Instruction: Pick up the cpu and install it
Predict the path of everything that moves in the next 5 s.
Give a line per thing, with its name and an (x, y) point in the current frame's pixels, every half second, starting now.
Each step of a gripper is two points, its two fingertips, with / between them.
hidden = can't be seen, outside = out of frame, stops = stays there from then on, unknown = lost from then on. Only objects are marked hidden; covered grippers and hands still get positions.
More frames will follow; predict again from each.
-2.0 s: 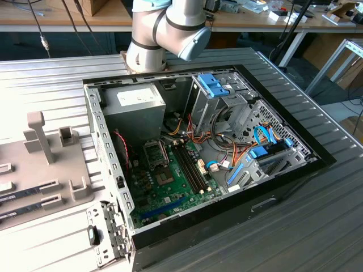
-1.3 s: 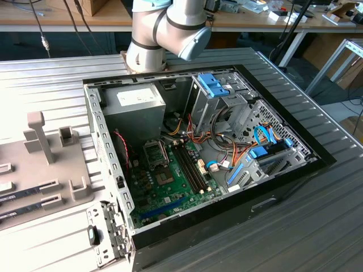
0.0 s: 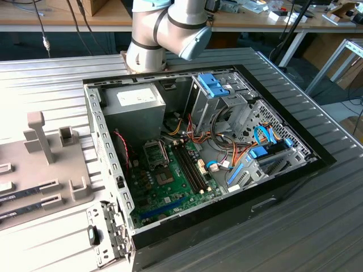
square silver CPU: hidden hidden hidden hidden hidden (1, 30) (7, 31) (14, 32) (26, 33) (54, 35) (70, 38)
gripper: outside outside outside outside (2, 29)/outside (9, 30)/outside (18, 31)/outside (31, 32)/outside (41, 33)/(7, 34) (60, 34)/(28, 36) (91, 41)/(62, 43)

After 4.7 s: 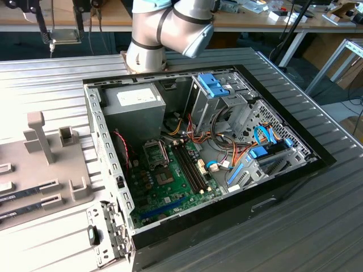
square silver CPU: (65, 36) (74, 39) (83, 43) (92, 46) (99, 48) (106, 49) (114, 51) (120, 53) (126, 54) (133, 55) (141, 57)
gripper: (76, 36)/(45, 37) (93, 42)/(64, 44) (99, 44)/(71, 46) (105, 46)/(78, 48) (110, 47)/(84, 49) (117, 49)/(91, 51) (123, 51)/(99, 53) (130, 53)/(106, 55) (136, 54)/(112, 56) (143, 55)/(120, 57) (151, 57)/(129, 59)

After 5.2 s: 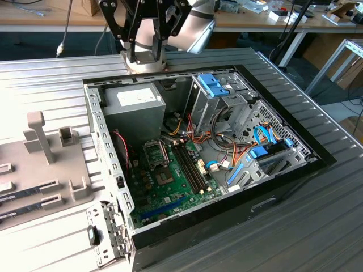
square silver CPU: (144, 57) (151, 58) (157, 60) (164, 61) (170, 62) (176, 63) (182, 64) (188, 66) (194, 68) (198, 69) (201, 71)
gripper: (153, 57)/(132, 59) (159, 58)/(138, 60) (167, 60)/(146, 62) (172, 61)/(153, 63) (178, 62)/(159, 64) (183, 63)/(165, 65) (189, 65)/(171, 67) (194, 66)/(176, 68) (200, 67)/(183, 69) (204, 69)/(188, 71) (207, 70)/(191, 72)

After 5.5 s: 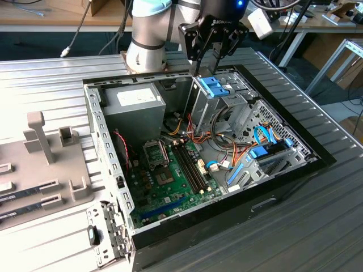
square silver CPU: (204, 72) (207, 73) (209, 74) (212, 75) (214, 77) (217, 78) (220, 79) (222, 80) (225, 82) (227, 83) (230, 84)
gripper: (210, 72)/(194, 74) (213, 73)/(197, 75) (215, 74)/(200, 77) (217, 75)/(203, 78) (220, 77)/(205, 79) (222, 78)/(208, 80) (225, 79)/(211, 81) (227, 80)/(213, 82) (230, 81)/(216, 83) (232, 82)/(219, 85) (234, 83)/(221, 86)

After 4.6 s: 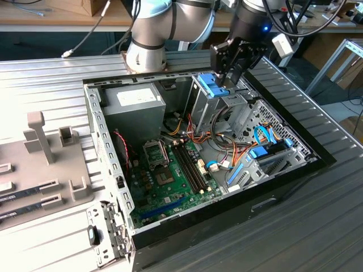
square silver CPU: (228, 83) (230, 84) (232, 85) (235, 86) (237, 86) (239, 87) (241, 87) (243, 88) (245, 88) (247, 88) (250, 88)
gripper: (232, 83)/(219, 85) (234, 84)/(221, 86) (237, 85)/(224, 87) (240, 85)/(227, 88) (241, 86)/(229, 88) (244, 87)/(232, 89) (246, 87)/(234, 89) (248, 87)/(236, 89) (250, 88)/(238, 90) (252, 88)/(240, 90) (253, 88)/(242, 90)

